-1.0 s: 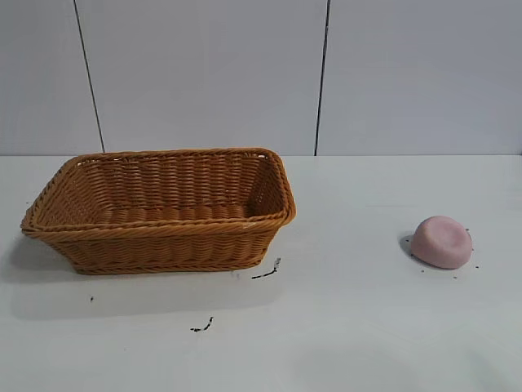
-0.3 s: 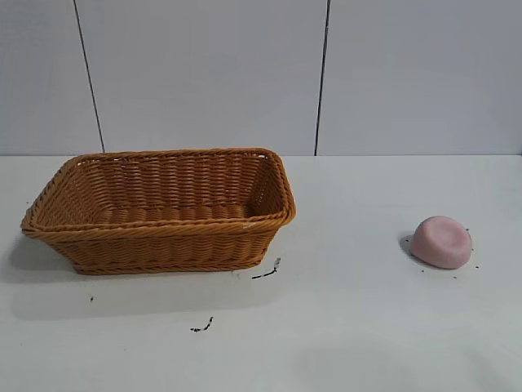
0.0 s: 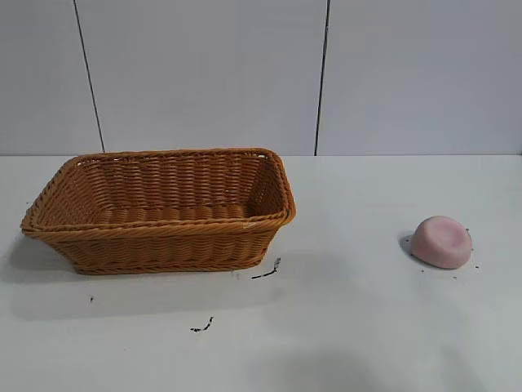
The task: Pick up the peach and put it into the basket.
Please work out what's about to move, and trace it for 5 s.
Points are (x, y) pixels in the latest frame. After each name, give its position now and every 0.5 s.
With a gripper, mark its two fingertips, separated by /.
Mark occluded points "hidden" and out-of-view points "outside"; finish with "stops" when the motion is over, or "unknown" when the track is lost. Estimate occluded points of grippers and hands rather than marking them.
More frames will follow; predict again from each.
pink peach: (441, 242) (441, 242) (441, 242) (443, 239) (445, 236) (408, 147) (348, 62) (276, 117) (205, 172) (197, 198) (199, 210)
black robot gripper: outside (475, 126)/(520, 127) (418, 204)/(494, 205) (423, 224)/(481, 219) (434, 238)/(469, 226) (399, 155)/(428, 140) (339, 72)/(369, 55) (265, 129)/(296, 114) (192, 187)/(224, 173) (181, 143)/(237, 130) (222, 94)/(295, 84)

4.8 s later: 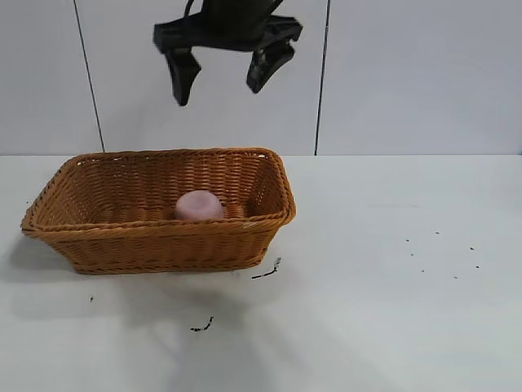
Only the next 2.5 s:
black robot gripper: (182, 105)/(254, 92) (283, 76)/(357, 70) (384, 47)/(459, 49) outside outside outside

